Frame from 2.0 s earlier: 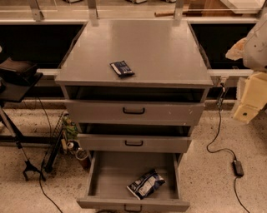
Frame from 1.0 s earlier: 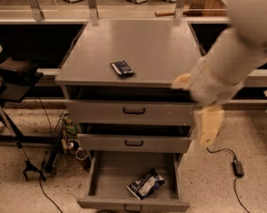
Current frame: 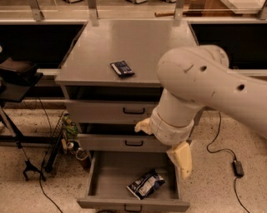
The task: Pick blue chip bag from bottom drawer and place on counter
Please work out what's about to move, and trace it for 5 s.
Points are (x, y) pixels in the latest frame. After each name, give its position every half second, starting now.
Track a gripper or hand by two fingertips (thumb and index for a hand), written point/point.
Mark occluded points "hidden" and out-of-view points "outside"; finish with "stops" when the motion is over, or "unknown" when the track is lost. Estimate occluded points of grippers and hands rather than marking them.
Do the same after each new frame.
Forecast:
robot gripper: (135, 130)/(184, 178) (124, 137)/(169, 177) (105, 143)/(147, 168) (104, 144)/(146, 168) (103, 152)/(142, 173) (103, 159)/(137, 179) (103, 163)/(133, 184) (105, 163)/(136, 184) (113, 163)/(143, 187) (125, 165)/(152, 189) (136, 165)/(161, 191)

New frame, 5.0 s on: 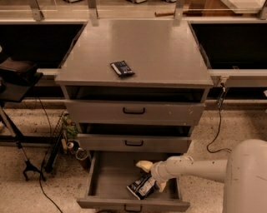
blue chip bag: (146, 184) (146, 184) (146, 184) (146, 184) (146, 184) (143, 183) (140, 182) (141, 182) (144, 184) (152, 177) (161, 169)
robot gripper: (136, 165)/(161, 191) (138, 164)/(162, 190) (140, 164)/(162, 189) (141, 164)/(162, 189) (139, 166)/(159, 190) (140, 170)/(155, 187) (143, 175)/(150, 183) (144, 175)/(150, 183) (147, 176)/(152, 182) (156, 171)/(160, 176) (166, 165)/(169, 168)

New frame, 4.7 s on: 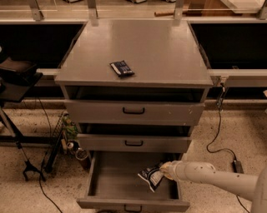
blue chip bag: (156, 174) (164, 167) (172, 163) (176, 178) (184, 197) (191, 210) (189, 206) (191, 196) (207, 178) (227, 159) (230, 150)
robot gripper: (160, 168)/(163, 173) (169, 163)/(172, 166) (177, 159)/(179, 163) (180, 173)/(183, 177) (189, 191)/(191, 196) (195, 204)/(198, 209) (194, 199)/(196, 204) (195, 191)/(198, 196) (214, 172)/(217, 177) (237, 152)/(240, 157) (241, 143)/(244, 149)

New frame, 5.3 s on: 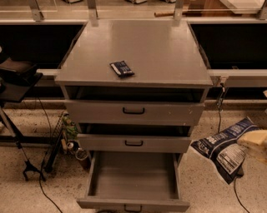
blue chip bag: (227, 148) (198, 123) (172, 97) (151, 67) (134, 43) (136, 38) (143, 37) (147, 42) (147, 48) (147, 54) (149, 59)
robot gripper: (237, 141)/(241, 147) (210, 117)/(214, 123) (185, 89)/(190, 95) (164, 56)/(168, 63) (146, 31)/(151, 40) (145, 26)/(150, 33) (149, 27)/(154, 34) (152, 34)/(156, 40) (151, 40)/(156, 46) (150, 39)/(157, 55) (148, 24)/(162, 67)
human hand: outside outside outside outside outside outside (1, 180)/(14, 183) (0, 187)/(12, 192) outside outside outside

